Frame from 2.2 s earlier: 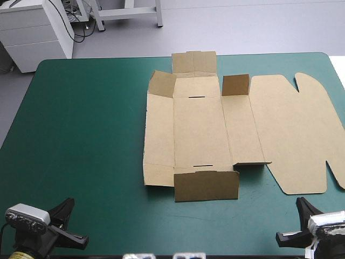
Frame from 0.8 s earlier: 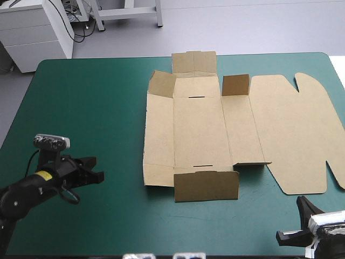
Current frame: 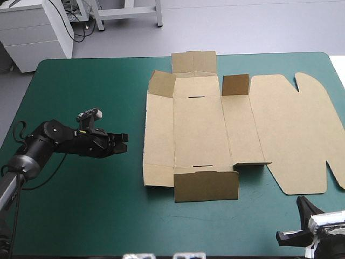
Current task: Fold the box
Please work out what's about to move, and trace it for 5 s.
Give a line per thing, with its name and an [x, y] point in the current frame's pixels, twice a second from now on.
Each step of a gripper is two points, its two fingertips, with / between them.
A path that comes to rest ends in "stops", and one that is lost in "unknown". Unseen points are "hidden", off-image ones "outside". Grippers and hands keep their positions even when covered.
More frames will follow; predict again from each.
brown cardboard box: [240, 131] [240, 131] [240, 131] [240, 131] [240, 131] [240, 131] [241, 131] [241, 133] [228, 141] [206, 148] [193, 163]
left gripper: [128, 138]/[127, 148] [133, 135]/[133, 147] [136, 136]/[140, 145] [138, 142]/[147, 140] [147, 147]/[155, 144] [155, 152]/[163, 149] [159, 151]/[164, 150] [158, 149]/[161, 149] [140, 139]/[142, 139] [124, 121]/[126, 119] [126, 98]/[126, 93]
right gripper: [277, 236]/[299, 197] [277, 236]/[299, 197] [277, 236]/[299, 197] [277, 236]/[299, 197] [277, 236]/[299, 197] [277, 236]/[299, 197] [277, 236]/[299, 197] [277, 236]/[299, 197] [275, 237]/[296, 197] [272, 239]/[291, 197] [271, 240]/[289, 197]

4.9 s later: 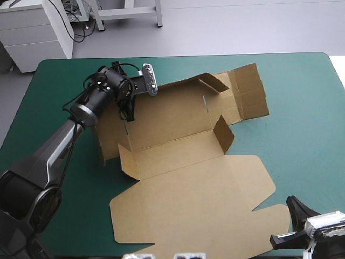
brown cardboard box: [190, 165] [203, 160] [210, 167] stops
left gripper: [116, 103]/[116, 97] [154, 85]/[154, 81] [162, 100]/[162, 95] [158, 103]/[158, 98] [155, 105]/[155, 101] [151, 108]/[151, 104] stops
right gripper: [271, 240]/[289, 197] [271, 240]/[289, 198] [271, 240]/[289, 198] [274, 211]/[291, 175] [276, 182]/[293, 153] [278, 150]/[294, 128] [270, 85]/[275, 79] [264, 71]/[260, 65] [266, 78]/[258, 69] [271, 83]/[261, 75] [273, 89]/[263, 80]

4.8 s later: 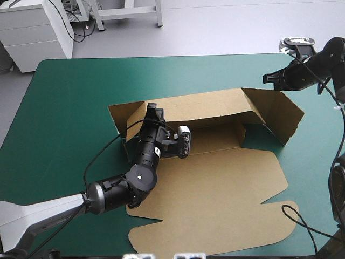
brown cardboard box: [208, 169] [208, 169] [208, 168] [209, 169] [208, 170] [207, 171] [205, 171] [201, 171] [194, 170] stops
left gripper: [153, 108]/[153, 104] [153, 108]/[153, 104] [153, 108]/[153, 104] [152, 108]/[152, 104] [153, 108]/[153, 104] [153, 107]/[153, 103] [154, 102]/[154, 98] stops
right gripper: [274, 87]/[263, 79] [271, 89]/[261, 80] [263, 83]/[256, 74] [260, 87]/[253, 77] [269, 93]/[259, 83] [264, 109]/[256, 102] [262, 113]/[256, 107] [259, 120]/[255, 114] [254, 136]/[252, 130] [254, 146]/[253, 140] [252, 155]/[249, 146]

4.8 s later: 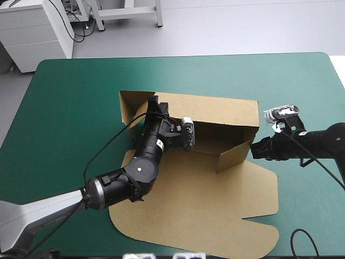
brown cardboard box: [194, 172] [196, 172] [199, 173] [201, 174] [209, 173] [214, 172] [216, 171] [217, 170] [217, 169] [217, 162] [217, 162]
left gripper: [154, 100]/[154, 96] [155, 101]/[155, 96] [156, 101]/[156, 97] [157, 101]/[157, 97] [159, 101]/[159, 97] [160, 102]/[160, 97] stops
right gripper: [253, 155]/[251, 146] [251, 156]/[246, 145] [250, 156]/[242, 143] [249, 156]/[238, 141] [250, 144]/[243, 128] [248, 139]/[245, 125] [247, 139]/[247, 124] [247, 141]/[249, 124] [247, 142]/[250, 124] [249, 143]/[245, 129] [255, 137]/[254, 121]

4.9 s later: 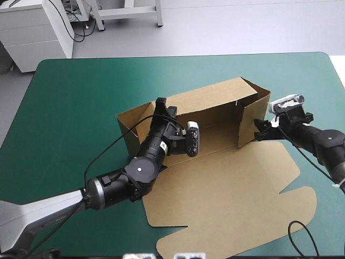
brown cardboard box: [217, 162] [217, 162] [217, 162] [217, 162] [217, 162] [213, 162] [210, 161] [211, 151] [215, 135] stops
left gripper: [162, 102]/[162, 98] [162, 102]/[162, 98] [163, 102]/[163, 98] [163, 103]/[163, 98] [165, 103]/[165, 99] [165, 103]/[165, 99] [165, 110]/[168, 95] [181, 126]/[183, 100] [205, 142]/[206, 121] [157, 123]/[188, 156] [122, 118]/[153, 165]
right gripper: [256, 137]/[254, 121] [251, 135]/[246, 119] [247, 132]/[238, 117] [243, 130]/[231, 115] [241, 126]/[232, 108] [235, 123]/[231, 102] [229, 121]/[227, 100] [232, 113]/[233, 99] [238, 99]/[243, 97] stops

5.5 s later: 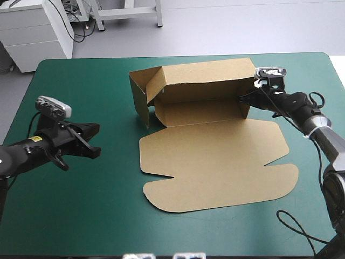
brown cardboard box: [212, 135] [216, 152] [219, 169] [219, 172] [218, 174] [215, 161] [212, 147] [205, 146] stops
left gripper: [99, 126]/[100, 152] [95, 128]/[96, 154] [91, 129]/[93, 156] [96, 129]/[97, 156] [96, 129]/[97, 156] [96, 129]/[97, 156] [97, 130]/[97, 156] [100, 130]/[98, 156] stops
right gripper: [238, 99]/[243, 97] [243, 102]/[251, 103] [248, 106]/[259, 109] [254, 106]/[266, 112] [244, 108]/[258, 112] [239, 98]/[250, 102] [233, 89]/[243, 92] [227, 96]/[238, 101] [228, 98]/[234, 105] [231, 101]/[239, 110] [230, 100]/[242, 108]

